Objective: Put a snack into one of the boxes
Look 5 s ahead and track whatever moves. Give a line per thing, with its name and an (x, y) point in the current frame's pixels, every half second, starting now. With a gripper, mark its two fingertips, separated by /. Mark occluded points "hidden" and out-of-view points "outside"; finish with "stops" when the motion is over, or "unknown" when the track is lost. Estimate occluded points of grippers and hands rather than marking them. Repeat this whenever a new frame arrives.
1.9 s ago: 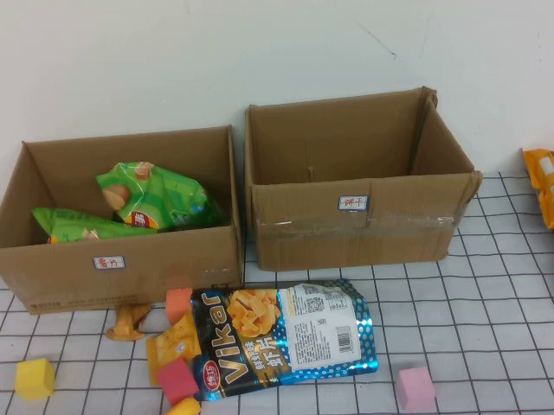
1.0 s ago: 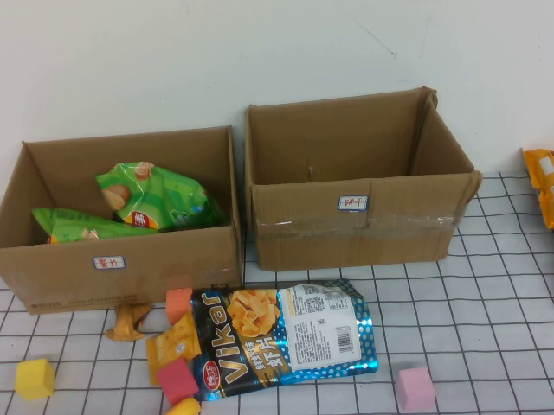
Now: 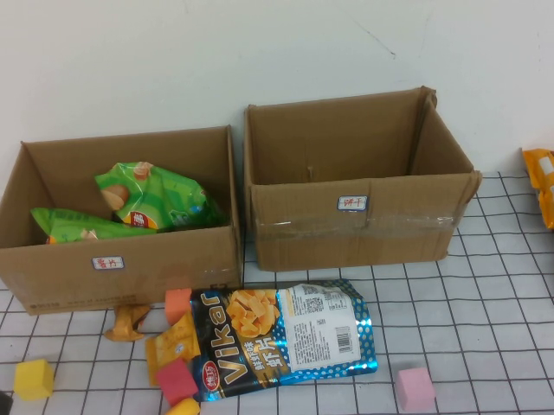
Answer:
blue Vikar shrimp chips bag: (282, 339) (282, 339) (282, 339) (282, 339) (282, 342) (282, 351) (281, 359) (285, 354) (294, 329) (269, 342) (244, 356)
small yellow snack packet: (177, 347) (177, 347) (177, 347) (177, 347) (177, 348) (174, 351) (172, 354) (170, 358) (170, 361) stops
red foam cube: (177, 380) (177, 380) (177, 380) (177, 380) (176, 382) (174, 386) (172, 389) (169, 394) (164, 399) hidden hidden
orange foam cube: (180, 306) (180, 306) hidden hidden hidden hidden hidden (178, 321) stops
robot's left gripper: outside (62, 356)/(62, 357) (199, 304)/(225, 354) (272, 296)/(285, 344) (297, 285)/(307, 329) (289, 275)/(307, 313) (283, 323)/(289, 336) (285, 331)/(285, 331) (293, 291)/(293, 291) (258, 227)/(258, 227) (216, 212)/(216, 212)

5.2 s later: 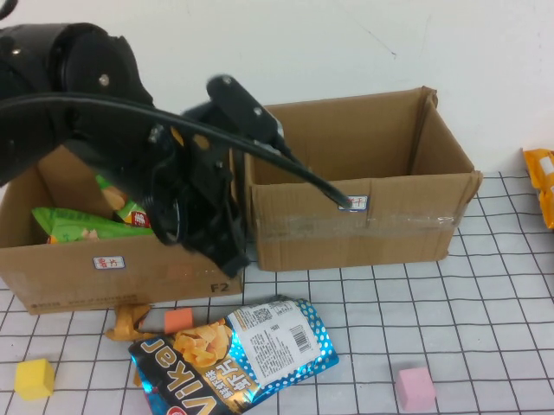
blue Vikar shrimp chips bag: (234, 361) (234, 361) (234, 361) (234, 361) (234, 361) (234, 361) (232, 357) (232, 346) (228, 338) (189, 255) (142, 153)
robot's left gripper: (233, 240)/(233, 240) (223, 364)/(224, 365) outside outside (222, 393)/outside (240, 387)/outside (212, 353)/(229, 407) (197, 331)/(214, 383) (206, 347)/(209, 355) (206, 295)/(212, 303) (97, 152)/(107, 158)

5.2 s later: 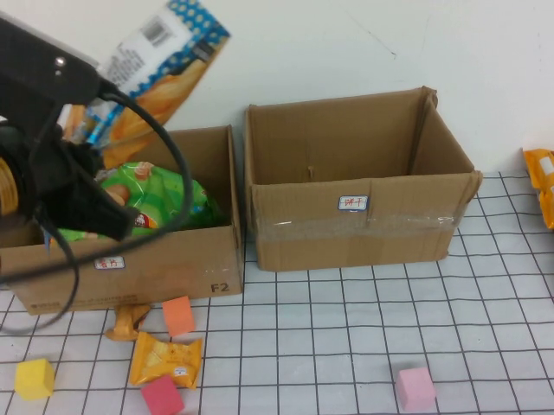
blue Vikar shrimp chips bag: (124, 112) (128, 145) (146, 188) (143, 184) stops
robot's left gripper: (79, 157)/(88, 161) (95, 176)/(102, 179) (80, 162)/(120, 182) (58, 105)/(60, 106) (19, 272)/(19, 272) (37, 412)/(38, 412) outside stops
robot's right gripper: outside outside outside outside outside outside outside (430, 288)/(430, 288) (235, 343)/(235, 343) (158, 390)/(161, 354) (151, 366)/(157, 320)

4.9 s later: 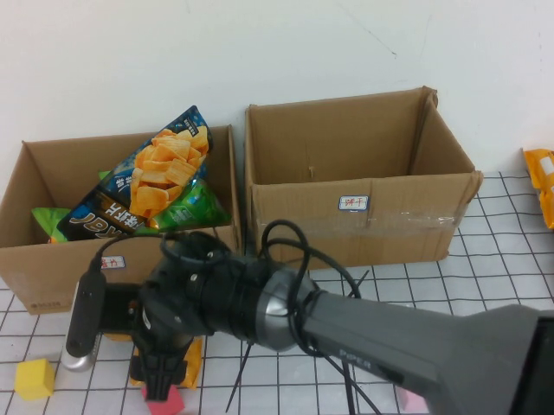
small yellow snack packet: (166, 361) (166, 361) (166, 361) (166, 361) (166, 361) (166, 361) (166, 361) (172, 363) (175, 363) (177, 362) (179, 361)
red foam cube: (162, 397) (162, 397) (163, 401) (163, 404) (163, 404) (160, 399) (164, 400) (165, 400) (169, 400) (173, 400) (177, 400)
robot's right gripper: (152, 365)/(158, 319) (164, 372)/(170, 327) (162, 396)/(172, 351) (148, 393)/(157, 347) (148, 380)/(160, 337) (145, 375)/(162, 334) (129, 380)/(146, 338) (132, 392)/(145, 349) (140, 382)/(148, 362) (139, 343)/(139, 343) (151, 369)/(180, 342)

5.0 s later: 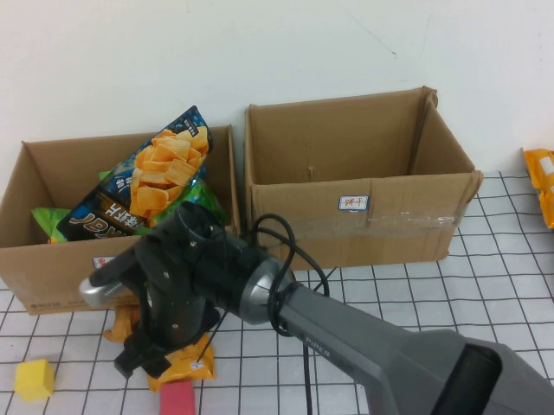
small yellow snack packet: (179, 361) (179, 361) (178, 361) (176, 362) (171, 367) (165, 372) (163, 370) (161, 366) (162, 361) (178, 342) (201, 247)
robot's right gripper: (151, 369)/(180, 342) (165, 376)/(204, 349) (170, 382)/(198, 362) (168, 366)/(181, 355) (123, 260)/(125, 258) (158, 369)/(168, 337) (147, 401)/(155, 361) (142, 404)/(150, 364) (138, 400)/(146, 361) (153, 369)/(154, 364) (92, 270)/(93, 269)

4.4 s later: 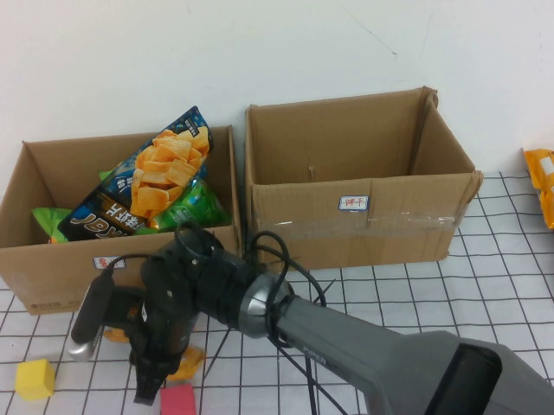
small yellow snack packet: (173, 361) (196, 266) (231, 180) (314, 131) hidden hidden hidden hidden hidden hidden hidden
robot's right gripper: (149, 374)/(153, 361) (93, 302)/(94, 300) (222, 147)/(223, 145) (294, 106)/(296, 105) (286, 136)/(298, 127) (204, 133)/(205, 133) (117, 280)/(117, 280) (140, 339)/(140, 339) (94, 329)/(121, 297) (106, 336)/(135, 308) (112, 341)/(132, 322)

